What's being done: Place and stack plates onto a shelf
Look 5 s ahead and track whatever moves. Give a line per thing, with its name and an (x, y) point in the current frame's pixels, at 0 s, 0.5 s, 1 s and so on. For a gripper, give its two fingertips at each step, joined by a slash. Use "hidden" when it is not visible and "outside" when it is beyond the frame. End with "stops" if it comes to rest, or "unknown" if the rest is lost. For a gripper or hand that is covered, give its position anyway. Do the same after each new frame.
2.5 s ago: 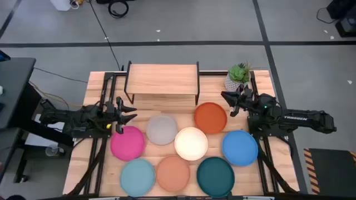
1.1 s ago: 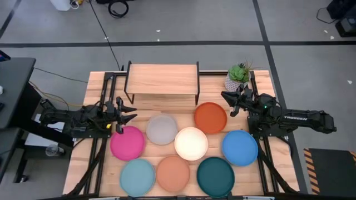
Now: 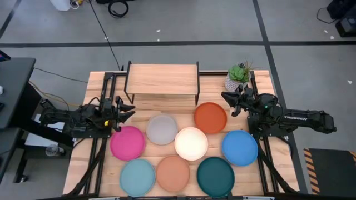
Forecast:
orange plate: (210, 118) (210, 118) (210, 118) (210, 118) (210, 118) (210, 118) (212, 104) (209, 87) (180, 74) (180, 77) (180, 78)
robot's left gripper: (135, 107)/(135, 112) (133, 108)/(132, 113) (139, 111)/(139, 117) (139, 111)/(139, 117) (139, 109)/(139, 114) (139, 109)/(139, 114) (139, 109)/(139, 114) (139, 108)/(139, 113) (132, 99)/(134, 104) (134, 100)/(136, 105) (135, 104)/(136, 110)
robot's right gripper: (221, 94)/(221, 93) (218, 108)/(218, 108) (212, 120)/(213, 120) (213, 130)/(213, 129) (213, 136)/(213, 130) (214, 135)/(214, 131) (220, 124)/(220, 124) (211, 104)/(211, 103) (186, 90)/(186, 89) (188, 92)/(188, 91) (189, 89)/(188, 82)

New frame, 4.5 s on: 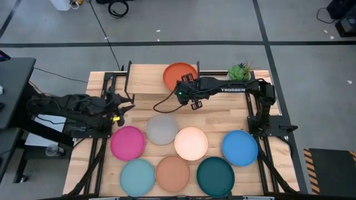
gray plate: (162, 129) (162, 129) (162, 129) (162, 129) (162, 129) (158, 113) (153, 93) (149, 72) (146, 73) stops
robot's left gripper: (134, 100)/(136, 105) (135, 104)/(136, 110) (147, 124)/(146, 131) (154, 137)/(152, 143) (155, 141)/(153, 145) (153, 140)/(153, 140) (151, 116)/(151, 116) (148, 89)/(148, 89) (148, 86)/(148, 86) (147, 88)/(147, 91) (146, 107)/(147, 114)
robot's right gripper: (188, 92)/(188, 91) (189, 89)/(188, 82) (200, 99)/(202, 92) (201, 114)/(203, 108) (201, 118)/(202, 111) (201, 118)/(203, 111) (207, 116)/(210, 110) stops

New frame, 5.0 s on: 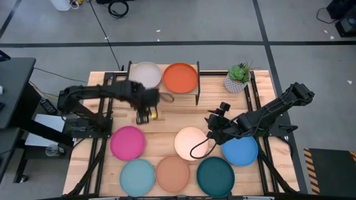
magenta plate: (127, 143) (127, 143) (127, 143) (131, 136) (155, 134) (179, 102) (179, 74) stops
robot's left gripper: (146, 107)/(147, 114) (141, 141)/(144, 146) (140, 146)/(144, 151) (140, 147)/(141, 149) (153, 149)/(153, 149) (167, 117)/(167, 117) (170, 89)/(170, 89) (173, 83)/(171, 86) (176, 114)/(174, 120) (154, 156)/(152, 161) (146, 157)/(145, 163)
robot's right gripper: (205, 117)/(208, 111) (202, 120)/(205, 114) (200, 122)/(202, 115) (199, 123)/(201, 116) (199, 123)/(201, 116) (204, 133)/(206, 126) (205, 132)/(207, 125) (205, 132)/(207, 125) (205, 135)/(207, 128) (206, 137)/(208, 130) (203, 134)/(204, 127)

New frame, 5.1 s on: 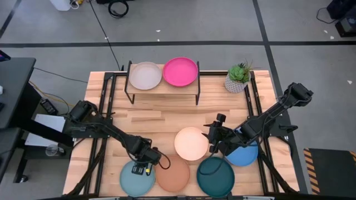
light teal plate: (137, 177) (140, 157) (142, 137) (146, 83) (146, 72) stops
salmon tan plate: (173, 174) (174, 174) (176, 174) (176, 174) (176, 174) (176, 174) (176, 174) (176, 174) (176, 174) (173, 174) (166, 172)
robot's left gripper: (145, 158)/(144, 163) (141, 157)/(141, 157) (143, 117)/(143, 118) (138, 69)/(138, 69) (136, 62)/(136, 62) (133, 60)/(137, 64) (156, 78)/(157, 85) (170, 118)/(169, 125) (169, 142)/(169, 149) (167, 156)/(168, 162) (165, 156)/(166, 160)

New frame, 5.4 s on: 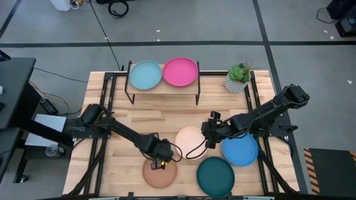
salmon tan plate: (160, 171) (157, 125) (155, 87) (151, 81) (148, 74) (146, 72) (145, 75) stops
robot's left gripper: (158, 153)/(158, 153) (152, 113)/(152, 113) (143, 66)/(143, 66) (139, 59)/(139, 59) (136, 60)/(137, 60) (134, 63)/(134, 63) (134, 55)/(138, 58) (155, 63)/(157, 69) (164, 110)/(164, 117) (165, 134)/(164, 140) (168, 142)/(166, 148)
robot's right gripper: (202, 132)/(203, 126) (201, 133)/(202, 127) (198, 135)/(199, 128) (197, 134)/(198, 127) (197, 134)/(198, 127) (197, 134)/(198, 127) (197, 134)/(198, 127) (197, 134)/(198, 127) (202, 132)/(203, 126) (203, 136)/(204, 130) (214, 141)/(216, 135)

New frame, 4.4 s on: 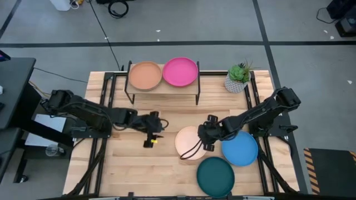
blue plate: (240, 148) (240, 148) (240, 148) (240, 148) (240, 148) (240, 148) (233, 135) (228, 131) (226, 127) (218, 121) (208, 120)
robot's left gripper: (164, 130)/(163, 137) (168, 141)/(167, 147) (167, 142)/(165, 148) (166, 141)/(164, 148) (166, 141)/(164, 147) (163, 140)/(162, 146) (164, 140)/(163, 146) (165, 141)/(164, 147) (172, 137)/(170, 143) (175, 134)/(174, 140) (169, 143)/(167, 150)
robot's right gripper: (202, 136)/(203, 130) (211, 138)/(212, 132) (222, 145)/(225, 139) (222, 150)/(226, 146) (220, 150)/(225, 145) (222, 151)/(225, 148) (222, 148)/(222, 147) (220, 144)/(220, 144) (223, 143)/(223, 143) (218, 138)/(218, 138) (212, 138)/(211, 138)

